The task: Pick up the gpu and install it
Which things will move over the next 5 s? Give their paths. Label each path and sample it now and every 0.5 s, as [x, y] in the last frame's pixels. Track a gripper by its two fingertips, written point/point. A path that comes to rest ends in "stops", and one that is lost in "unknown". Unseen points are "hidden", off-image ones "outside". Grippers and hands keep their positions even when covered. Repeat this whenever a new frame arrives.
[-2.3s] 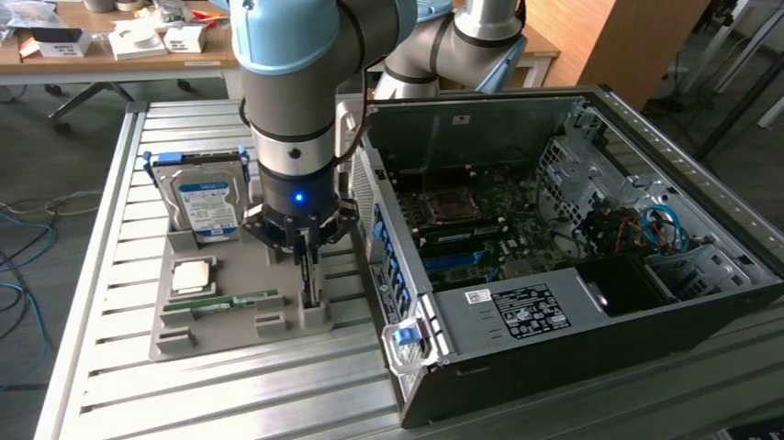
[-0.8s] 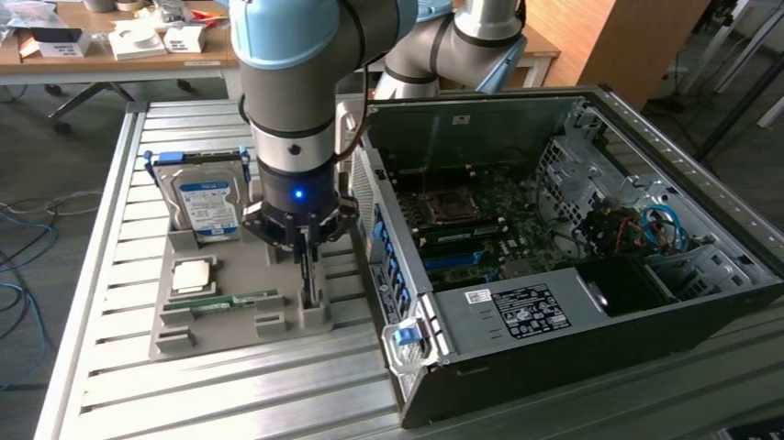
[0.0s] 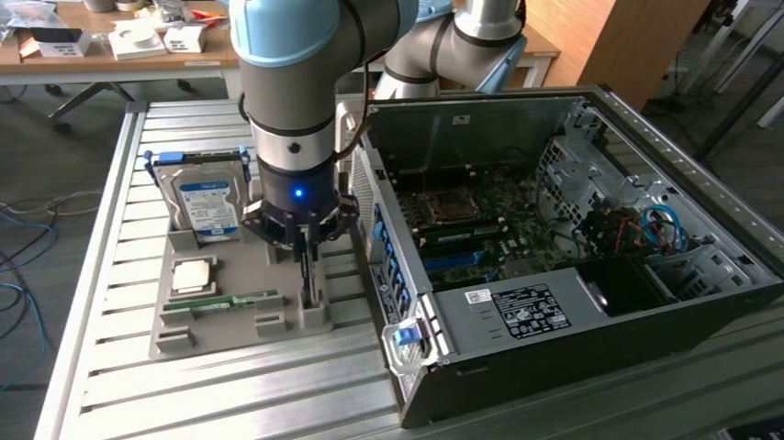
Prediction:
black graphics card: [306, 265] [306, 264] [306, 263] [305, 262] [305, 262] [305, 258] [304, 255] [304, 251] [304, 244] [303, 236] [302, 228]
gripper: [316, 258]/[303, 259] [316, 257]/[302, 258] [316, 255]/[302, 256] [316, 255]/[302, 256] [316, 253]/[302, 254] [315, 250]/[302, 251] [315, 246]/[301, 247] [315, 241]/[301, 243] [314, 235]/[300, 236] [313, 228]/[299, 229] [313, 221]/[298, 222]

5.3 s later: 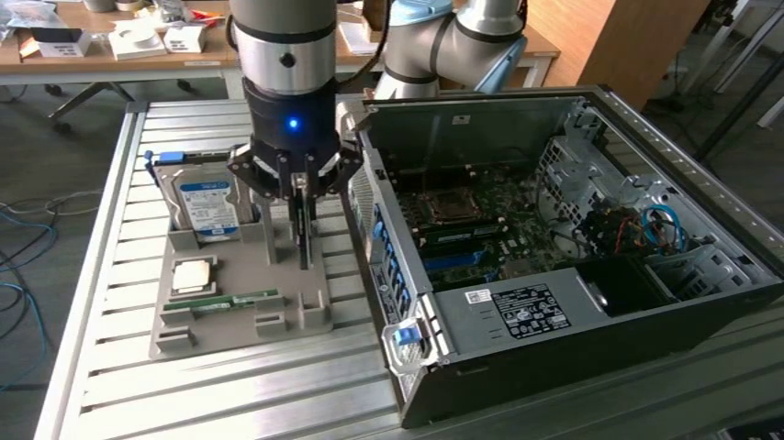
black graphics card: [301, 224] [301, 214] [301, 202] [300, 188] [298, 172] [298, 154] [297, 137] [296, 125] [298, 117] [311, 117] [324, 116]
gripper: [313, 216]/[298, 217] [312, 207]/[296, 208] [311, 195]/[295, 196] [310, 182]/[294, 183] [309, 166]/[292, 166] [307, 149]/[290, 150] [306, 135]/[288, 136] [305, 123]/[287, 123] [305, 120]/[286, 120] [308, 119]/[289, 120] [322, 118]/[303, 119]

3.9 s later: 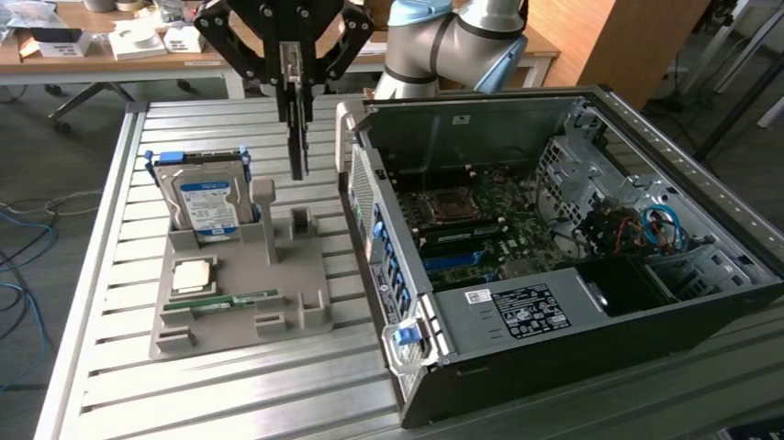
black graphics card: [295, 117] [308, 117] [321, 116] [334, 115] [348, 115] [366, 114] [384, 114] [402, 114] [418, 113] [434, 111] [450, 110]
gripper: [305, 120]/[286, 120] [306, 119]/[288, 120] [318, 118]/[299, 119] [337, 117]/[319, 117] [357, 115]/[339, 115] [375, 113]/[357, 114] [392, 112]/[375, 112] [409, 110]/[392, 110] [424, 109]/[408, 109] [440, 107]/[424, 108] [456, 106]/[440, 106]

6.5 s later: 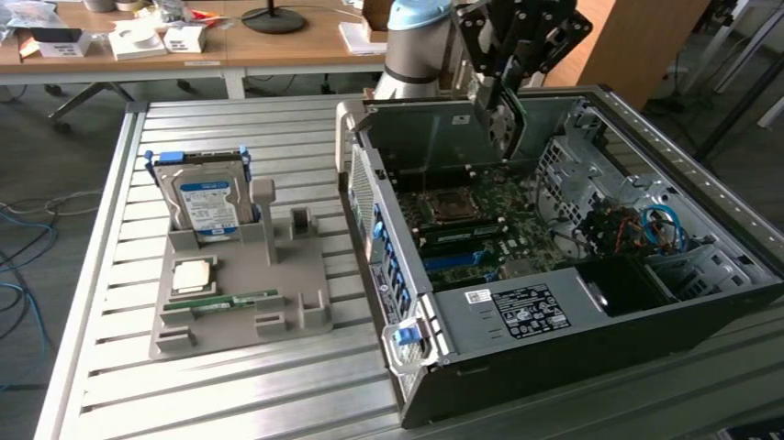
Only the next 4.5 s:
black graphics card: [497, 106] [510, 105] [518, 104] [521, 104] [526, 103] [528, 102] [530, 101] [534, 101] [540, 99] [546, 98]
gripper: [506, 101]/[491, 102] [519, 100]/[505, 100] [525, 100]/[511, 100] [527, 99]/[513, 100] [533, 99]/[519, 99] [535, 99]/[521, 99] [538, 98]/[524, 99] [541, 98]/[528, 99] [549, 97]/[536, 98] [555, 97]/[542, 98]

